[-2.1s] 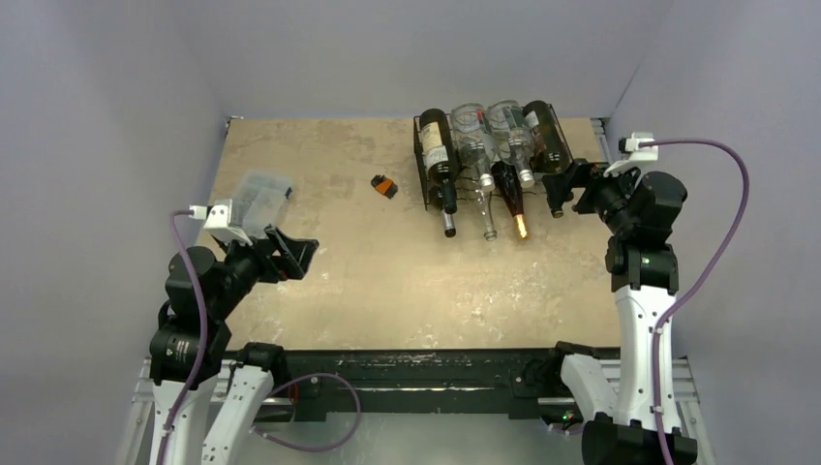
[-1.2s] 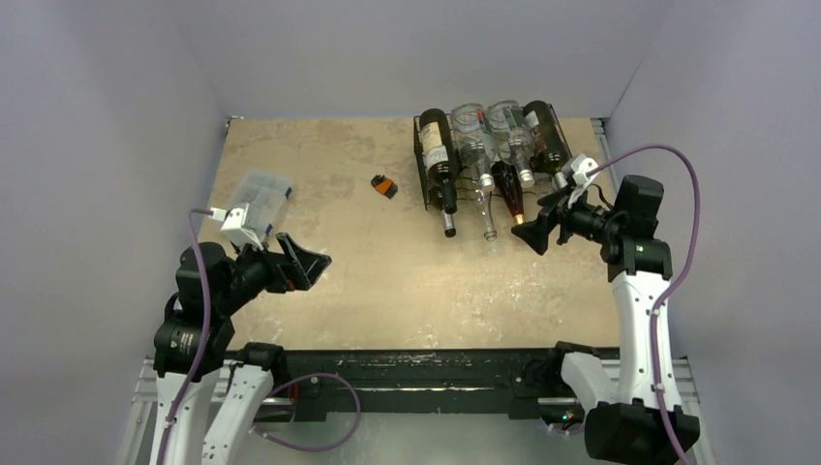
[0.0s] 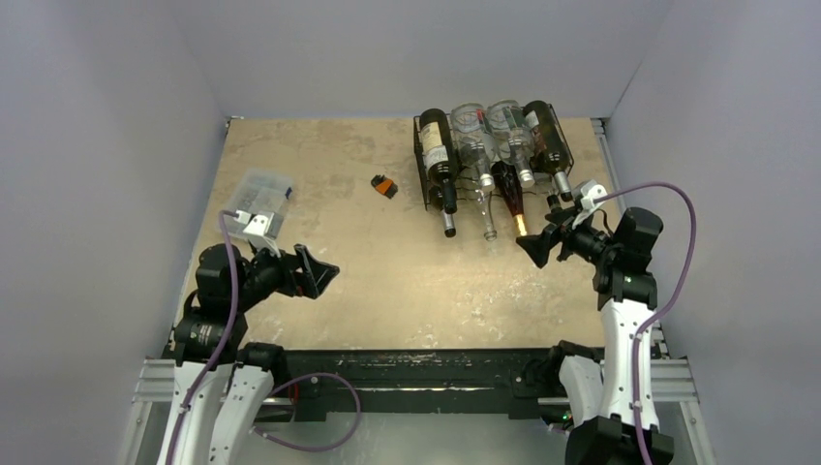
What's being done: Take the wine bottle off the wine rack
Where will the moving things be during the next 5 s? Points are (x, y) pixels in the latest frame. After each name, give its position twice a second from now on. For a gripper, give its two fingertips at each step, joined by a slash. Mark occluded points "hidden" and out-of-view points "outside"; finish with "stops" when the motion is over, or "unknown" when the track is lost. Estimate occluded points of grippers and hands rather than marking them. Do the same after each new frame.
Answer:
robot's left gripper: (309, 260)/(338, 267) (309, 259)/(339, 266) (311, 259)/(340, 266) (327, 254)/(353, 255) (406, 204)/(441, 197) (426, 205)/(454, 197) (442, 192)/(462, 185) (446, 194)/(462, 188) (446, 198)/(459, 194) stops
robot's right gripper: (518, 237)/(544, 216) (518, 236)/(544, 213) (515, 238)/(541, 214) (521, 222)/(546, 200) (522, 213)/(545, 194) (517, 220)/(538, 200) (516, 218)/(539, 198) stops

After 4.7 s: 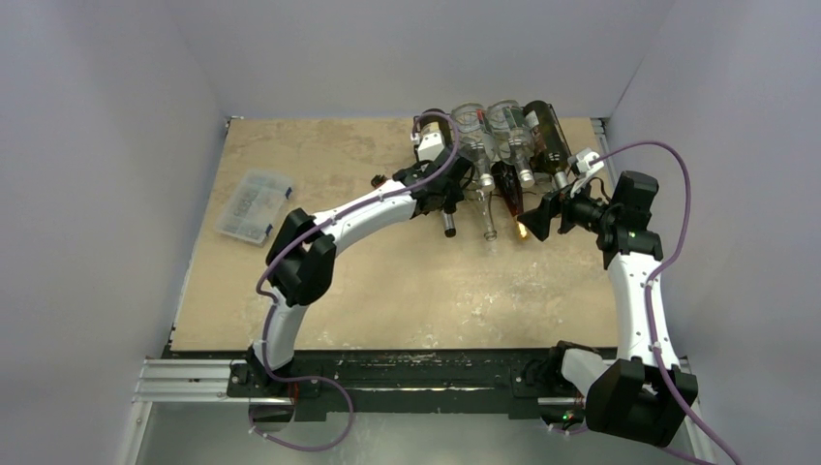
dark green wine bottle with cream label: (439, 154) (440, 155) (439, 148) (436, 143) (435, 150) (430, 167) (423, 195) (421, 221) (428, 249) (439, 271) (447, 289)
robot's left gripper: (448, 195)/(457, 192) (445, 198)/(454, 196) (442, 191)/(451, 190) (439, 189)/(449, 188) (434, 194)/(444, 194) (425, 215)/(434, 215) (412, 247)/(421, 247) (413, 270)/(420, 269) (414, 295)/(420, 294) (421, 313)/(427, 312) (430, 327)/(437, 326)
robot's right gripper: (519, 216)/(544, 197) (519, 216)/(545, 197) (519, 216)/(544, 197) (519, 215)/(545, 197) (519, 216)/(545, 198) (519, 217)/(545, 197) (517, 225)/(541, 202) (512, 250)/(526, 217) (503, 270)/(506, 228) (491, 279)/(487, 236) (466, 304)/(452, 265)

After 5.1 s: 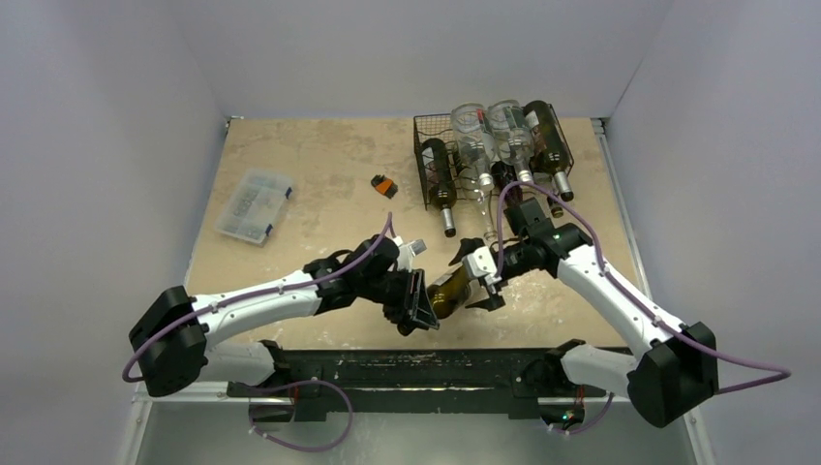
dark green wine bottle with cream label: (448, 292) (453, 299) (455, 301) (457, 300) (460, 298) (467, 292) (471, 287) (476, 283) stops
robot's left gripper: (432, 327)/(439, 327) (439, 331)/(446, 330) (443, 332)/(450, 331) (444, 333)/(451, 332) (449, 330)/(462, 328) (448, 318)/(465, 321) (437, 288)/(453, 302) (433, 262)/(445, 289) (438, 261)/(450, 296) (457, 262)/(471, 303) (461, 249)/(477, 289)
robot's right gripper: (464, 306)/(449, 267) (461, 322)/(445, 285) (460, 323)/(444, 287) (461, 322)/(446, 292) (465, 320)/(451, 289) (468, 313)/(458, 281) (472, 309)/(464, 276) (474, 303)/(467, 270) stops

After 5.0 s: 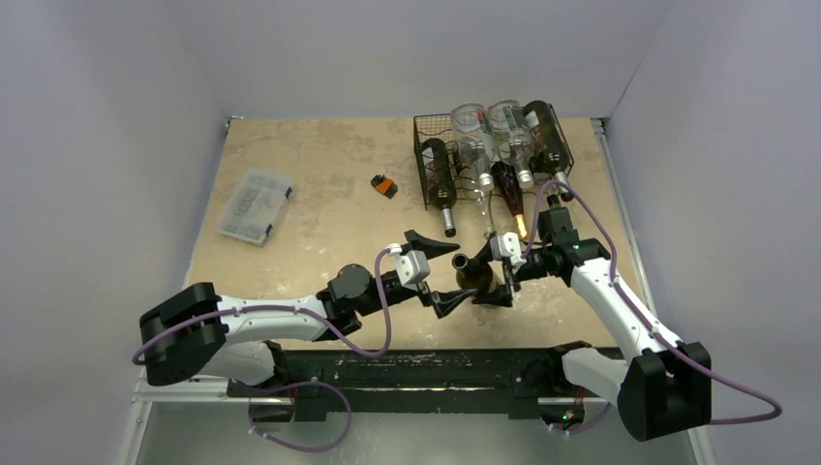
dark green wine bottle with cream label: (476, 277) (476, 277) (476, 278) (475, 278) (471, 280) (448, 278) (422, 267) (400, 258) (380, 236) (364, 205) (346, 181)
robot's left gripper: (461, 249)/(477, 289) (469, 252)/(481, 280) (472, 254)/(481, 275) (476, 258)/(480, 268) (471, 255)/(476, 264) (449, 245)/(455, 253) (421, 232)/(428, 238) (397, 213)/(404, 219) (372, 192)/(380, 195) (349, 155)/(358, 157) (332, 131)/(341, 131)
robot's right gripper: (471, 300)/(466, 267) (472, 299)/(467, 266) (472, 299)/(467, 266) (472, 298)/(467, 266) (472, 297)/(467, 257) (477, 290)/(474, 249) (484, 281)/(488, 240) (490, 276)/(500, 237) (492, 274)/(503, 236) (493, 274)/(504, 237) (497, 259)/(515, 226)

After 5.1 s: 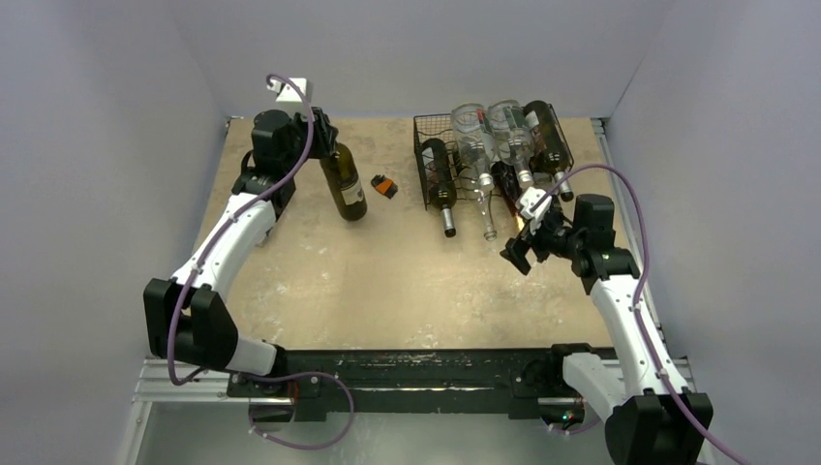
dark green wine bottle with cream label: (341, 175) (330, 161) (324, 157) stops
robot's left gripper: (327, 128)/(336, 128) (312, 114)/(321, 114) (311, 110)/(319, 110) (310, 105)/(318, 106) (311, 110)/(319, 111) (292, 103)/(326, 107) (278, 127)/(316, 128) (298, 187)/(332, 193) (313, 203)/(345, 211) stops
robot's right gripper: (500, 252)/(521, 221) (507, 240)/(533, 214) (507, 240)/(533, 215) (507, 241)/(533, 215) (508, 241)/(533, 216) (510, 240)/(536, 216) (508, 242)/(533, 216) (505, 247)/(527, 217) (503, 232)/(523, 199) (503, 223)/(521, 189) (504, 190)/(528, 163)

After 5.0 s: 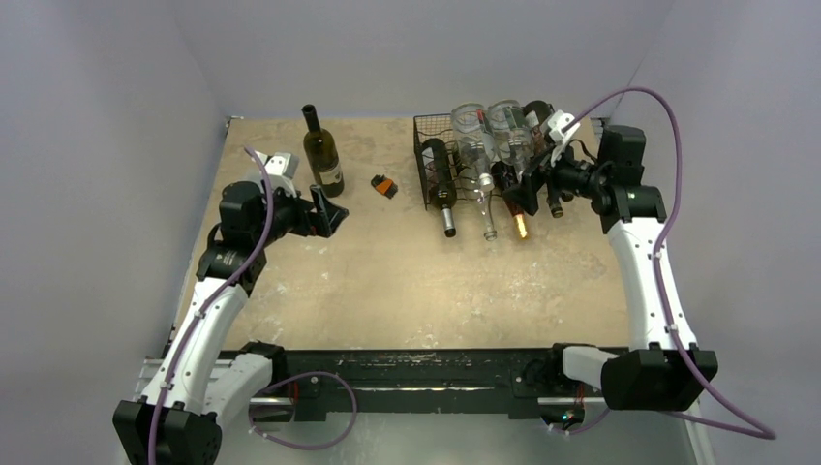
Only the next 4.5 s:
robot's right gripper: (504, 191)/(528, 164) (503, 177)/(531, 158) (473, 174)/(505, 161) (469, 175)/(497, 169) (469, 169)/(490, 166) (469, 169)/(488, 167) (470, 170)/(484, 168) stops

